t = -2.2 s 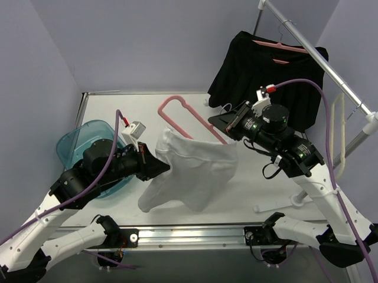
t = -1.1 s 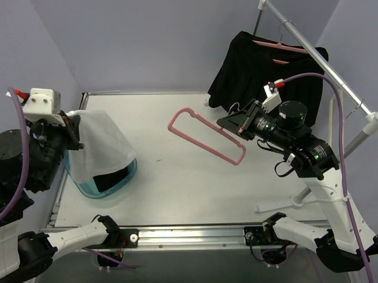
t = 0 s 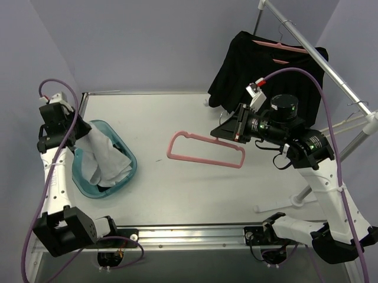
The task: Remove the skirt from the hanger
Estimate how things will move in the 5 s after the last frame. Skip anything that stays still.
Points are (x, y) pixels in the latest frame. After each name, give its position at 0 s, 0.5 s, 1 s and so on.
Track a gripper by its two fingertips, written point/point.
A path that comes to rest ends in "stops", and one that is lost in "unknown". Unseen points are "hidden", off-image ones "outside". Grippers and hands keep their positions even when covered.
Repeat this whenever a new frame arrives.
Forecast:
pink hanger: (206, 149) (209, 152) (210, 155) (214, 159) (215, 160) (213, 160) (214, 155) (224, 136) (282, 117) (291, 96) (299, 94)
cream hanger: (344, 127) (344, 129) (342, 129) (341, 129) (343, 129) (343, 129) (342, 128) (341, 130) (339, 134) (338, 135) (337, 131)
robot's left gripper: (89, 127)/(89, 127) (96, 147)/(106, 137) (95, 112)/(112, 100) (148, 115)/(160, 119) (164, 140)/(172, 150) (173, 146)/(182, 152) (180, 142)/(180, 143) (189, 121)/(189, 121) (250, 105)/(250, 106) (257, 88)/(257, 89) (267, 88)/(267, 88)
robot's right gripper: (211, 133)/(211, 133) (213, 139)/(213, 139) (214, 140)/(214, 140) (219, 145)/(219, 145) (219, 146)/(219, 146) (217, 146)/(217, 146) (218, 140)/(228, 143) (245, 159)/(245, 159) (259, 177)/(259, 177) (268, 181)/(268, 181) (268, 182)/(268, 182)

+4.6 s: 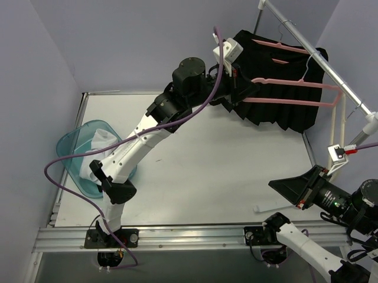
pink hanger: (293, 91) (302, 95) (320, 97) (304, 101) (317, 100) (314, 100) (310, 99) (308, 99) (314, 101) (314, 103) (320, 106)
black pleated skirt: (270, 82) (270, 82) (270, 82) (270, 82) (269, 82) (269, 83) (270, 83) (266, 89) (244, 114) (252, 131) (262, 144)
pink hanger: (280, 52) (280, 52) (280, 52) (280, 52) (280, 53) (280, 53) (280, 53) (279, 54) (277, 62) (294, 85) (306, 99)
cream hanger: (337, 135) (337, 130) (339, 130) (338, 130) (339, 129) (340, 129) (341, 129) (341, 128) (340, 128) (337, 130) (336, 131)
robot's left gripper: (259, 86)/(259, 86) (268, 92)/(268, 92) (247, 90)/(258, 104) (210, 49)/(224, 67) (206, 61)/(216, 75) (229, 72)/(240, 87) (230, 82)/(230, 82) (236, 96)/(236, 96) (226, 123)/(226, 123) (228, 152)/(228, 152) (231, 158)/(231, 158)
robot's right gripper: (269, 182)/(269, 182) (266, 182)/(266, 182) (267, 181)/(267, 181) (257, 172)/(257, 172) (243, 164)/(243, 164) (237, 155)/(237, 155) (241, 155)/(241, 155) (247, 139)/(247, 139) (262, 126)/(262, 126) (265, 105)/(265, 105) (280, 100)/(283, 103)

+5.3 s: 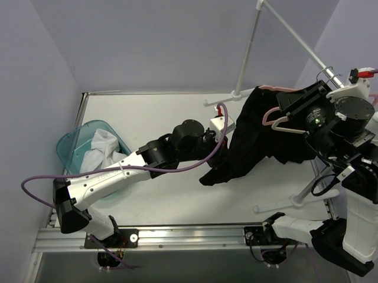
black pleated skirt: (262, 139) (264, 137) (264, 138) (263, 133) (259, 121) (230, 108) (213, 124) (191, 130) (145, 139) (103, 128) (85, 109)
pink hanger: (305, 98) (304, 97) (304, 98) (297, 93) (279, 81) (255, 80) (238, 89) (232, 103) (221, 142) (225, 179) (225, 184)
robot's left gripper: (234, 157)/(234, 157) (234, 157)/(234, 157) (233, 159)/(233, 159) (233, 159)/(233, 159) (232, 156)/(232, 156) (229, 152)/(229, 152) (194, 154)/(194, 154) (172, 166)/(172, 166) (115, 98)/(115, 98) (75, 70)/(75, 70) (50, 35)/(50, 35)
robot's right gripper: (277, 95)/(282, 99) (267, 82)/(281, 96) (274, 78)/(285, 91) (271, 80)/(280, 91) (266, 89)/(266, 89) (257, 85)/(257, 85) (241, 97)/(241, 97) (242, 97)/(242, 97) (236, 150)/(236, 150) (243, 181)/(243, 181) (240, 185)/(240, 185)

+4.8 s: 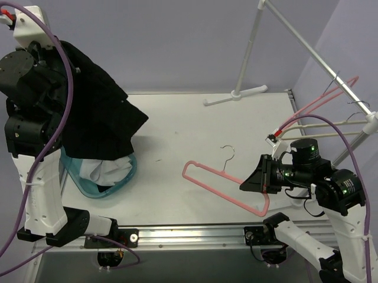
black pleated skirt: (92, 108) (72, 111) (63, 119) (79, 118) (91, 105) (75, 119) (80, 125) (105, 135) (102, 131) (71, 121) (61, 123)
pink hanger: (226, 186) (223, 181) (221, 177) (221, 175) (221, 174) (220, 170) (220, 171) (222, 173) (221, 172) (220, 173) (219, 176)
robot's left gripper: (60, 44)/(60, 44) (24, 29)/(24, 29) outside (25, 27)/(25, 27) (23, 30)/(23, 30) outside outside (74, 93)/(74, 93) (65, 112)/(65, 112) outside outside
robot's right gripper: (241, 187)/(241, 187) (238, 182)/(238, 182) (235, 177)/(235, 177) (235, 177)/(235, 177) (234, 175)/(234, 175) (233, 170)/(233, 170) (233, 172)/(233, 172) (234, 173)/(234, 173) (233, 172)/(233, 172) (232, 172)/(232, 172) (230, 174)/(230, 174)

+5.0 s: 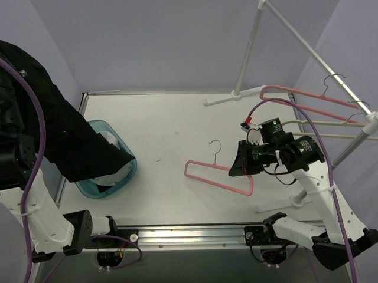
black pleated skirt: (61, 123) (58, 122) (87, 139) (104, 153) (105, 156) (104, 156) stops
pink hanger: (219, 176) (216, 173) (216, 173) (217, 173) (217, 167) (216, 158) (213, 151) (210, 142) (211, 129) (209, 125) (204, 126)
robot's left gripper: outside outside (38, 76)/(38, 76) (92, 113)/(92, 113) (94, 148)/(94, 148) (90, 157)/(94, 151) (73, 137)/(84, 117) (79, 105)/(96, 90) (157, 98)/(180, 110) (191, 132)/(211, 157) (196, 133)/(212, 157)
robot's right gripper: (230, 174)/(230, 174) (226, 171)/(226, 171) (225, 170)/(225, 170) (226, 171)/(226, 171) (226, 166)/(226, 166) (225, 155)/(225, 155) (224, 152)/(224, 152) (218, 141)/(218, 141) (217, 129)/(217, 129) (213, 124)/(213, 124) (206, 127)/(206, 127)

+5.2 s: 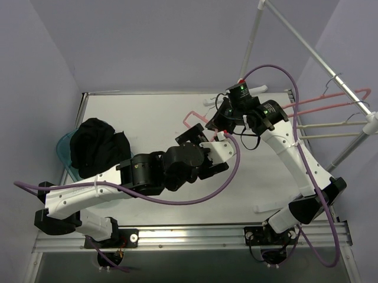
pink hanger: (202, 127) (199, 125) (197, 124) (198, 123) hidden (194, 112) (242, 99) (269, 78) (295, 83) (298, 96) (304, 95)
robot's left gripper: (197, 133)/(213, 157) (202, 132)/(215, 151) (204, 134)/(208, 139) (204, 134)/(204, 135) (192, 132)/(193, 132) (179, 111)/(180, 112) (223, 95)/(224, 96) (237, 79)/(238, 80) (255, 83)/(256, 83) (260, 92)/(262, 94) (224, 90)/(240, 102)
robot's right gripper: (206, 127)/(206, 127) (204, 125)/(204, 125) (202, 125)/(202, 125) (203, 122)/(203, 122) (196, 112)/(208, 123) (209, 135)/(209, 135) (225, 178)/(225, 178) (242, 191)/(242, 191) (246, 188)/(246, 188) (254, 194)/(254, 194) (262, 181)/(274, 185)

